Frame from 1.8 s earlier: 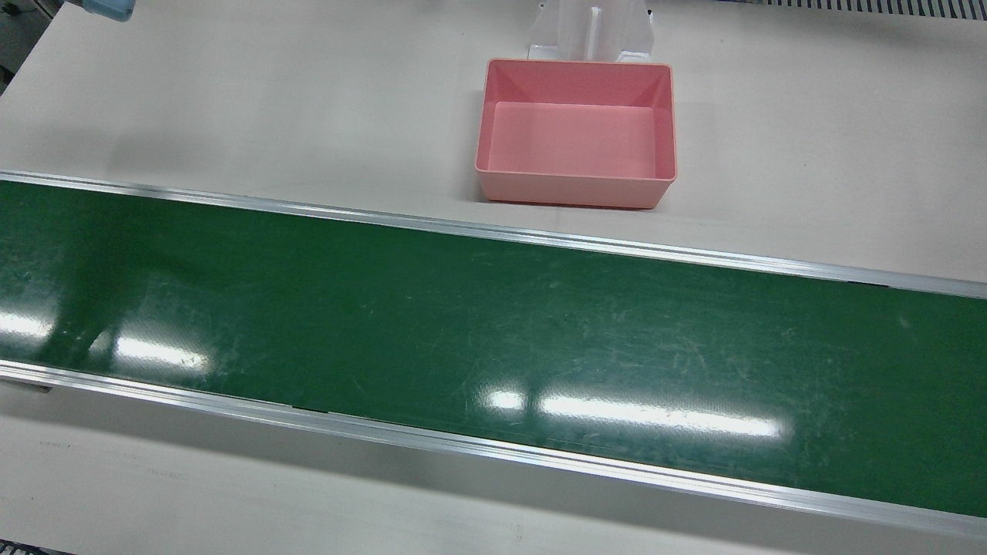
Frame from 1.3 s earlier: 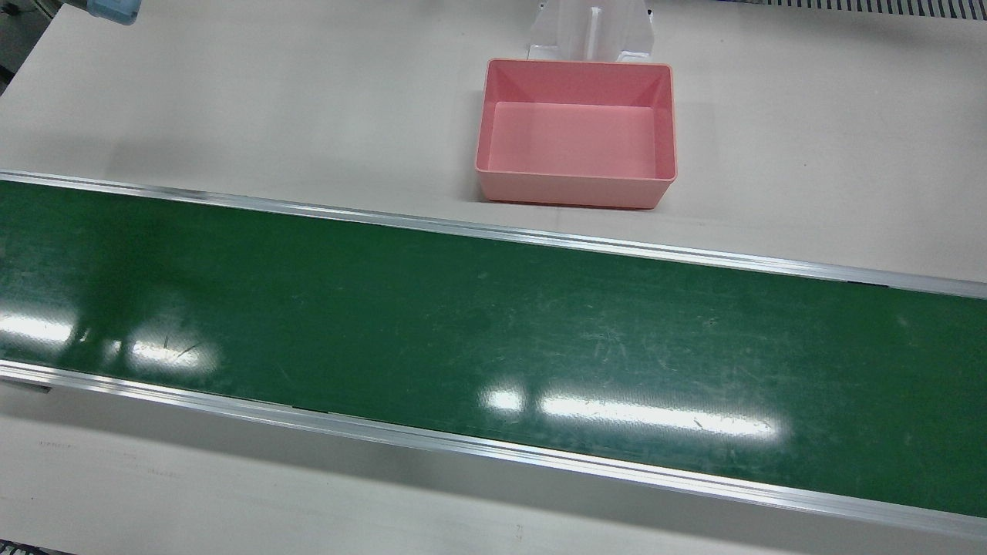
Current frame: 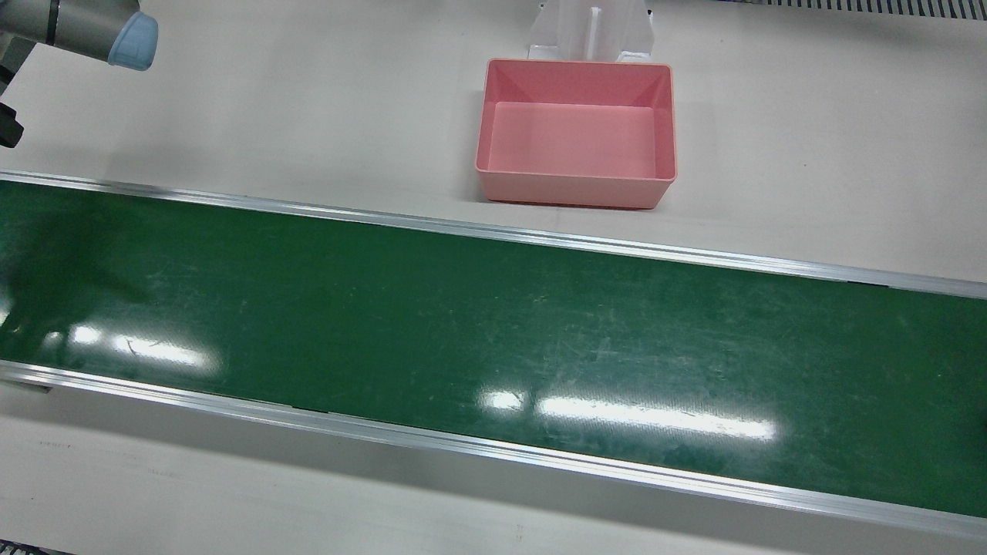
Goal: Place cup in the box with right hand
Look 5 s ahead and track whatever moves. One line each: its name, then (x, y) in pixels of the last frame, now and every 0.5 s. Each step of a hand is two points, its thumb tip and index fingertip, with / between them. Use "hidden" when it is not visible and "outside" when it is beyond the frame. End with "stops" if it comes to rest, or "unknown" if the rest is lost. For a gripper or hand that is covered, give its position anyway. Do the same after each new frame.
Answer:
light blue plastic cup: hidden (924, 399) (878, 392) (797, 379) (694, 364) (605, 352) (517, 339) (448, 329) (378, 320) (317, 312) (256, 303)
white five-fingered robot hand: outside outside outside outside (101, 258)/(3, 350) (108, 250)/(11, 344) (114, 242)/(20, 339) stops

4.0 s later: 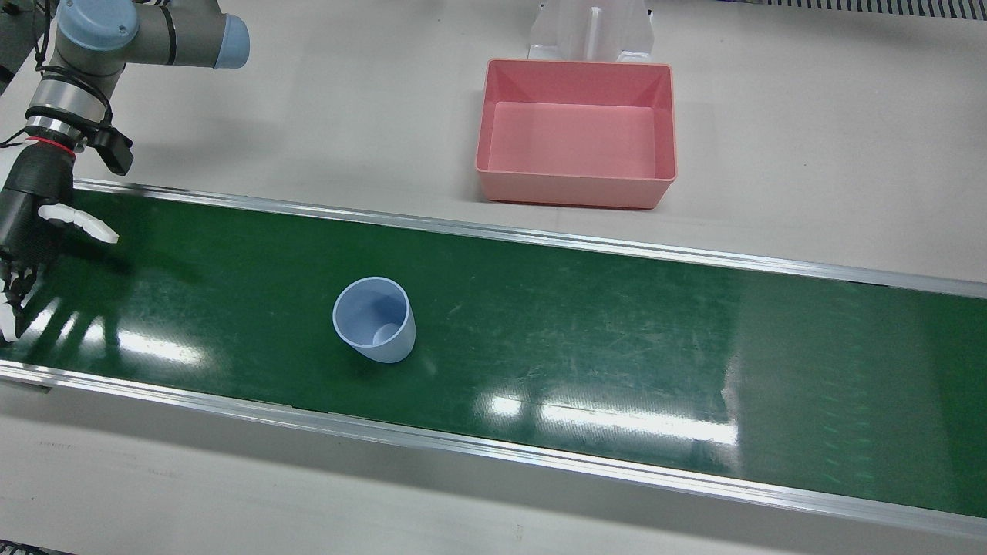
light blue plastic cup: (375, 319) (314, 311) (253, 303) (186, 291) (116, 278) (75, 262) (81, 242) (217, 147) (349, 67) (464, 55) (521, 66)
white five-fingered robot hand: (116, 239)/(14, 338) (116, 240)/(17, 338) (117, 240)/(21, 338) (123, 245)/(31, 339) (131, 252)/(44, 341) (134, 254)/(66, 328) (133, 248)/(103, 292) (262, 167)/(248, 210) (385, 94)/(386, 141) (480, 61)/(493, 125) (532, 46)/(545, 122)

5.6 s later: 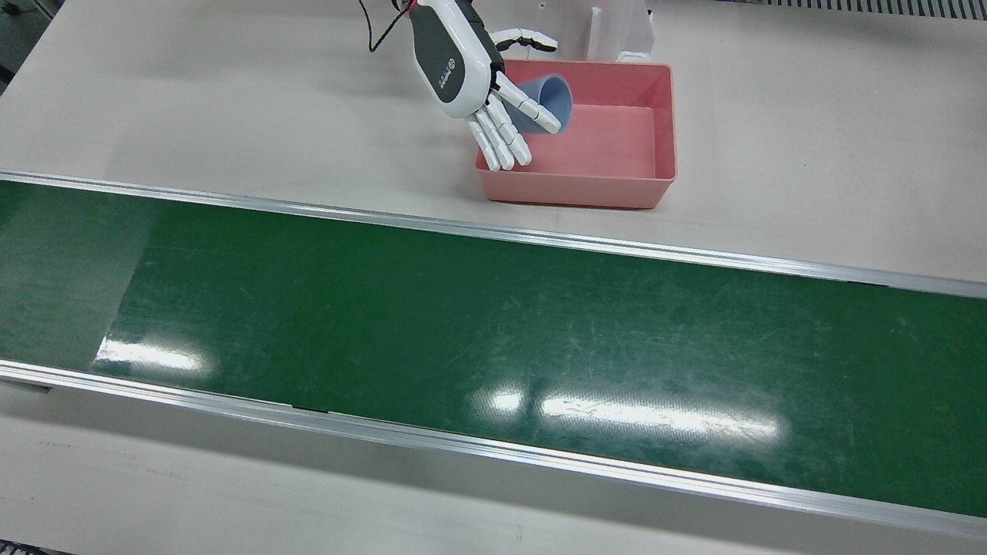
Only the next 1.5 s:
light blue plastic cup: (538, 105) (556, 132) (574, 160) (580, 168)
white five-fingered robot hand: (557, 45)/(558, 128) (539, 50)/(532, 139) (522, 55)/(506, 149) (288, 111)/(195, 197)

